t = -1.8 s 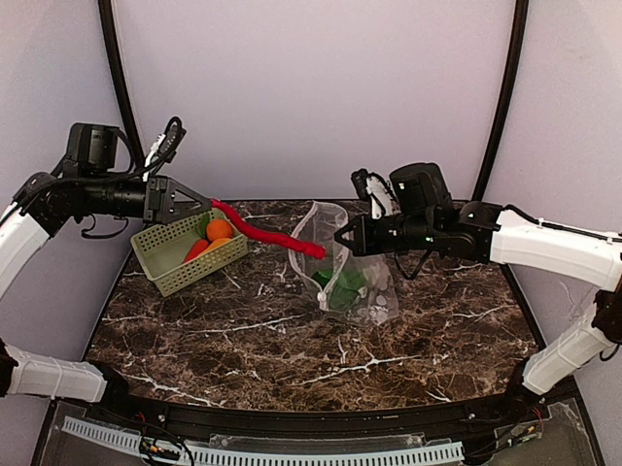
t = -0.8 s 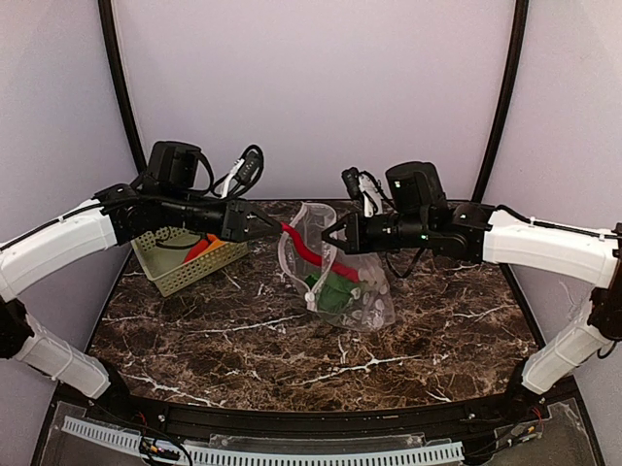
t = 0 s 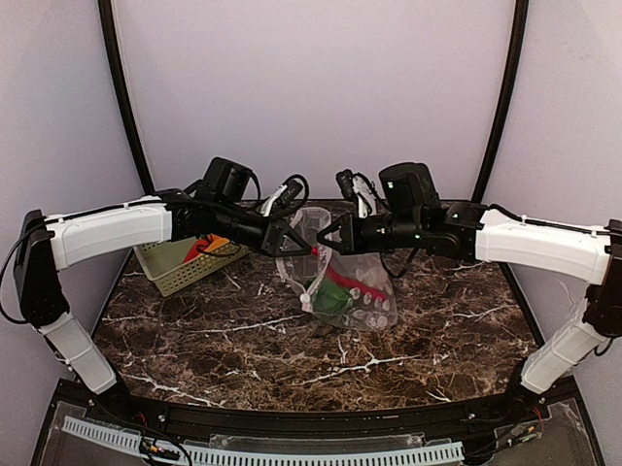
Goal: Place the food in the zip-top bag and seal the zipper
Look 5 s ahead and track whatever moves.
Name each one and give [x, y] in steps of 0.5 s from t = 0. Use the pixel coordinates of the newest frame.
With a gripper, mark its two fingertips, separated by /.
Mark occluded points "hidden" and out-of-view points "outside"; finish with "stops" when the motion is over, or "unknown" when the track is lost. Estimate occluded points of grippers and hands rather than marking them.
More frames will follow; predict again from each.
long red chili pepper: [349, 282] [352, 285] [356, 290] [355, 290] [354, 290] [354, 290] [352, 290] [349, 292] stops
toy carrot with green leaves: [198, 247] [198, 247] [198, 247] [198, 247] [198, 247] [198, 247] [198, 247] [197, 245] [194, 244] [187, 229] [183, 192]
left gripper: [312, 251]/[313, 248] [316, 256]/[317, 252] [317, 265]/[319, 257] [280, 240]/[278, 233] [243, 214]/[237, 208] [203, 238]/[201, 229] [194, 252]/[192, 241] [192, 258]/[189, 248] [191, 259]/[186, 251] [185, 246]/[180, 240] [183, 212]/[178, 206]

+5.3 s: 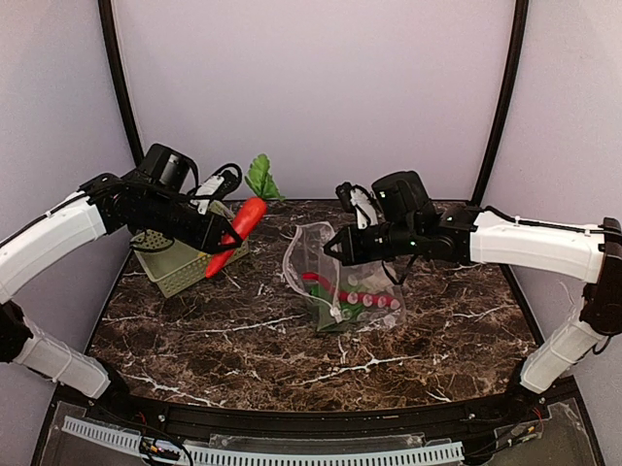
long red chili pepper: [350, 295] [351, 295] [342, 302] [338, 311] [343, 312] stops
toy carrot with green leaves: [244, 217] [267, 265] [279, 275] [286, 278] [289, 286] [288, 293] [279, 299] [273, 313] [269, 322] stops
clear dotted zip-top bag: [343, 281] [346, 280] [340, 285] [337, 290] [342, 293] stops
green toy vegetable: [336, 304] [338, 303] [333, 308] [331, 313] [337, 316] [341, 317] stops
left gripper: [241, 244]/[236, 234] [259, 290]/[254, 279] [274, 295]/[270, 282] [285, 293]/[282, 279] [291, 291]/[290, 278] [295, 290]/[296, 278] [289, 297]/[291, 285] [278, 309]/[282, 300] [255, 328]/[260, 320] [231, 358]/[237, 348] [230, 369]/[234, 358]
right gripper: [324, 250]/[325, 248] [326, 248]/[327, 245] [314, 254]/[315, 251] [304, 264]/[305, 261] [309, 272]/[310, 269] [310, 277]/[311, 274] [314, 276]/[315, 273] stops

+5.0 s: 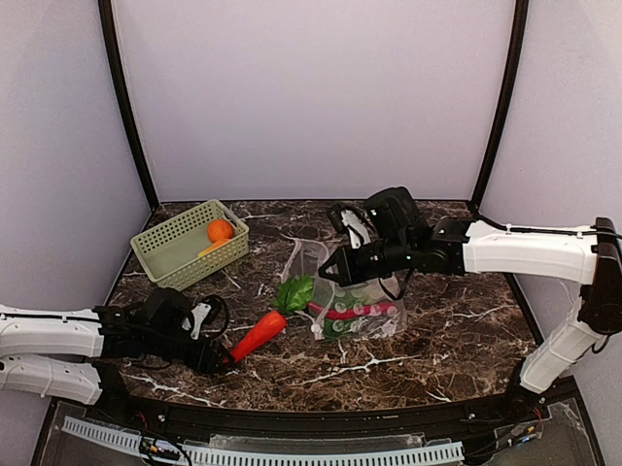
long red chili pepper: [346, 313] [346, 313] [346, 311] [346, 311] [347, 310] [348, 309] [346, 314] [338, 323] [333, 326] stops
toy carrot with green leaves: [269, 322] [267, 322] [258, 324] [253, 285] [261, 272] [276, 285] [288, 295] [299, 297] [306, 294] [314, 299] [317, 299]
clear dotted zip-top bag: [343, 295] [343, 295] [344, 293] [344, 293] [346, 292] [347, 290] [340, 298] [332, 308] stops
green toy vegetable: [342, 317] [342, 317] [344, 317] [344, 317] [345, 317] [345, 316] [341, 320] [335, 327] stops
left gripper: [230, 369]/[234, 358] [229, 370]/[233, 361] [230, 368]/[228, 359] [228, 335]/[226, 328] [230, 321]/[227, 314] [237, 327]/[235, 319] [250, 328]/[248, 320] [263, 323]/[260, 314] [272, 317]/[269, 309] [267, 311]/[269, 304] [261, 305]/[264, 298]
right gripper: [318, 274]/[319, 271] [318, 273]/[319, 270] [321, 269]/[322, 266] [321, 269]/[322, 266] [323, 267]/[324, 264] [321, 264]/[322, 261] [309, 275]/[310, 272] [297, 288]/[298, 285] [293, 291]/[294, 288] [297, 290]/[298, 287] [301, 284]/[302, 281]

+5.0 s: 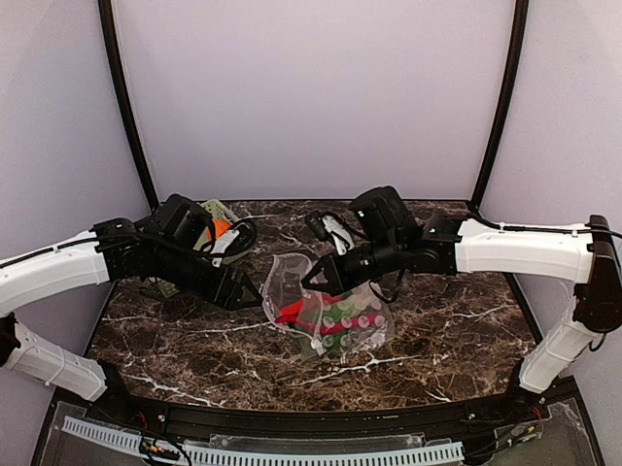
long red chili pepper: [333, 325] [337, 322] [341, 319] [345, 315] stops
toy carrot with green leaves: [317, 299] [323, 295] [327, 291] [332, 288] [335, 286] stops
round orange fruit: [220, 231] [220, 231] [220, 231] [220, 231] [220, 231] [220, 231] [219, 230] [210, 219] [202, 200] [245, 233] [290, 271]
clear dotted zip-top bag: [328, 308] [331, 304] [335, 299] [339, 295] [341, 293] stops
green toy vegetable: [331, 330] [331, 328] [334, 325] [337, 321] stops
left gripper: [260, 305]/[263, 298] [272, 294]/[272, 287] [254, 268]/[252, 259] [236, 241]/[232, 231] [226, 226]/[221, 215] [229, 228]/[223, 218] [229, 228]/[222, 218] [220, 216]/[212, 208] [211, 197]/[202, 191] [253, 234]/[244, 225] [298, 274]/[292, 264]
right gripper: [301, 283]/[302, 281] [305, 276]/[306, 273] [312, 270]/[313, 267] [319, 265]/[320, 262] [324, 262]/[325, 259] stops

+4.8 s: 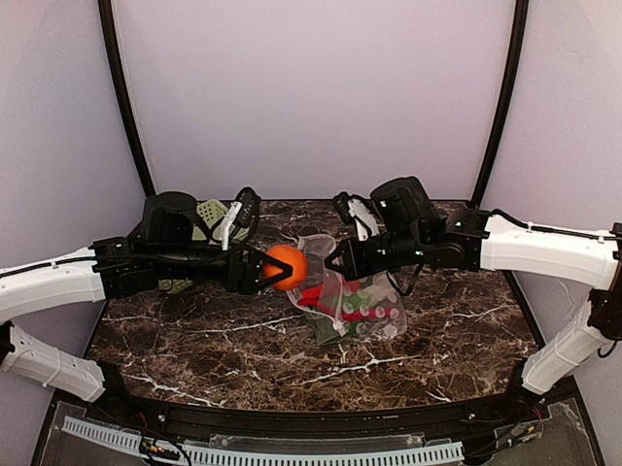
toy carrot with green leaves: [337, 287] [338, 287] [341, 286] [342, 286] [344, 289] [345, 289] [345, 289] [352, 280] [351, 284] [350, 288] [350, 289]
round orange fruit: [285, 267] [300, 279] [308, 270] [317, 278] [360, 276] [365, 275] [365, 275] [375, 270] [374, 270] stops
clear dotted zip-top bag: [343, 294] [345, 294] [348, 292] [349, 293] [349, 294] [349, 294] [349, 294] [352, 284] [351, 286] stops
left gripper: [292, 271]/[285, 260] [311, 281]/[305, 272] [318, 269]/[314, 261] [323, 277]/[323, 260] [313, 262]/[312, 252] [299, 283]/[297, 278] [297, 293]/[296, 289] [309, 270]/[308, 267] [301, 276]/[300, 271] [261, 253]/[259, 246] [214, 236]/[209, 227]
right gripper: [325, 263]/[326, 260] [325, 263]/[326, 260] [321, 264]/[322, 261] [321, 264]/[322, 261] [321, 263]/[322, 260] [321, 263]/[322, 260] [321, 262]/[322, 259] [330, 256]/[331, 253] [337, 253]/[338, 250] stops

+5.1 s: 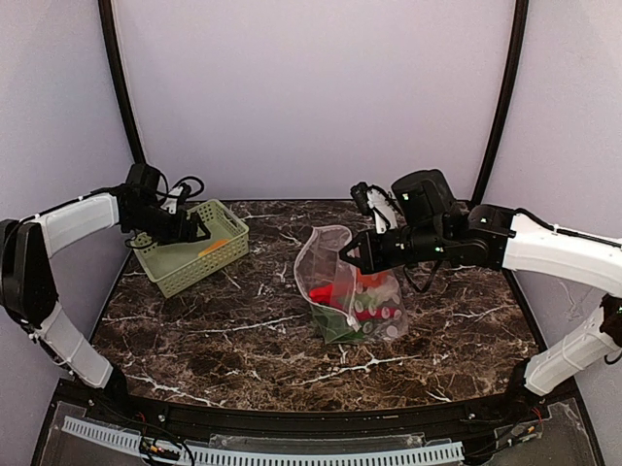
yellow mango: [214, 251] [214, 251] [220, 253] [227, 255] [231, 256] [232, 255] [205, 228] [222, 233] [262, 267] [288, 281] [300, 280]
pale green plastic basket: [191, 249] [191, 249] [194, 252] [199, 257] stops
left gripper: [210, 237]/[205, 228] [207, 248]/[203, 238] [212, 255]/[211, 246] [218, 262]/[221, 253] [221, 267]/[226, 258] [220, 267]/[226, 259] [202, 241]/[198, 234] [217, 252]/[212, 245] [255, 286]/[249, 277] [279, 298]/[274, 288] [291, 295]/[286, 284]
right gripper: [338, 255]/[339, 252] [335, 258]/[336, 255] [334, 259]/[335, 256] [334, 259]/[335, 256] [333, 260]/[334, 257] [332, 260]/[333, 257] [333, 260]/[334, 257] [333, 259]/[334, 256] [332, 259]/[333, 256] [330, 261]/[331, 258] [328, 263]/[329, 260]

